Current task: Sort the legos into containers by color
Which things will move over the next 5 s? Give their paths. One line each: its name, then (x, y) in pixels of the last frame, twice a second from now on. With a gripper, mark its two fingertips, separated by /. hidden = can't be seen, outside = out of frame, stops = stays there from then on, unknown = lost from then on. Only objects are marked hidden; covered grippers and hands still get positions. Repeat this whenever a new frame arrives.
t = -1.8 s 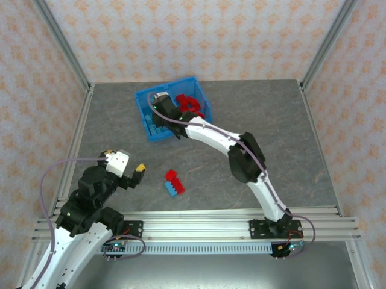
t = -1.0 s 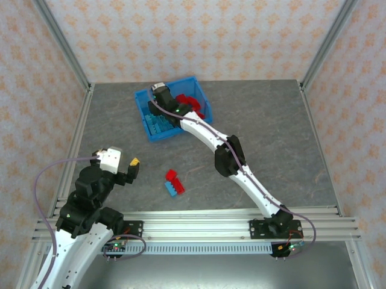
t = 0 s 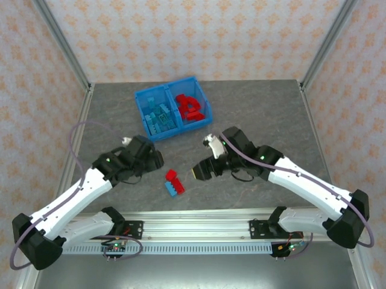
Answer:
light blue lego brick: (171, 188) (171, 188) (171, 190) (169, 192) (167, 194) hidden hidden hidden (159, 111) stops
robot's left gripper: (142, 164)/(158, 159) (161, 189)/(172, 182) (162, 191)/(171, 186) (160, 194)/(171, 188) (160, 191)/(166, 188) (153, 135)/(159, 131) (152, 105)/(158, 102) (153, 107)/(163, 102) (134, 113)/(155, 110) (140, 161)/(153, 183) (141, 175)/(149, 199)
robot's right gripper: (194, 171)/(205, 164) (197, 182)/(210, 175) (198, 182)/(211, 175) (198, 182)/(211, 176) (199, 181)/(212, 175) (199, 177)/(212, 171) (202, 172)/(216, 167) (203, 173)/(217, 168) (193, 177)/(207, 172) (173, 188)/(187, 180) (174, 188)/(186, 182)

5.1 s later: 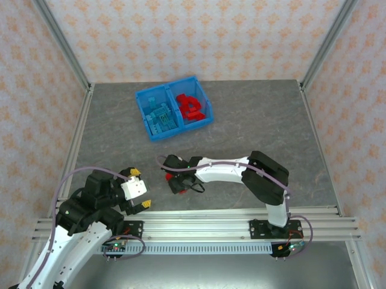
long red lego brick: (179, 186) hidden hidden (189, 105) (188, 105) (187, 105) (187, 105) (187, 105) (187, 105) hidden (187, 105)
robot's left gripper: (141, 175)/(150, 199) (149, 176)/(154, 202) (166, 143)/(173, 169) (157, 130)/(171, 152) (154, 132)/(169, 152) (150, 130)/(169, 142) (148, 147)/(168, 151) (162, 170)/(178, 175) (169, 174)/(175, 176) (185, 117)/(192, 118) (188, 87)/(194, 87)
robot's right gripper: (176, 187)/(186, 182) (180, 179)/(186, 176) (193, 132)/(199, 131) (188, 97)/(193, 97) (182, 99)/(191, 100) (189, 92)/(201, 94) (210, 154)/(227, 153) (209, 166)/(225, 166) (208, 168)/(225, 169) (208, 163)/(224, 164) (210, 162)/(227, 163)

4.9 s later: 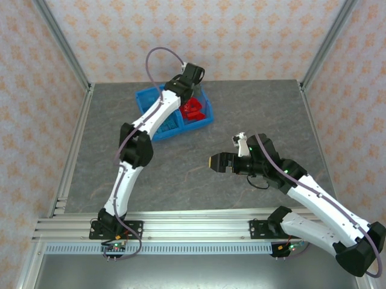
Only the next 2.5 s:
robot's left gripper: (187, 86)/(193, 86) (187, 86)/(195, 86) (182, 74)/(197, 74) (141, 128)/(165, 133) (112, 145)/(136, 144) (115, 141)/(136, 139)
robot's right gripper: (210, 162)/(226, 163) (211, 164)/(228, 165) (225, 157)/(244, 160) (273, 147)/(295, 157) (269, 136)/(289, 143) (266, 132)/(286, 139)

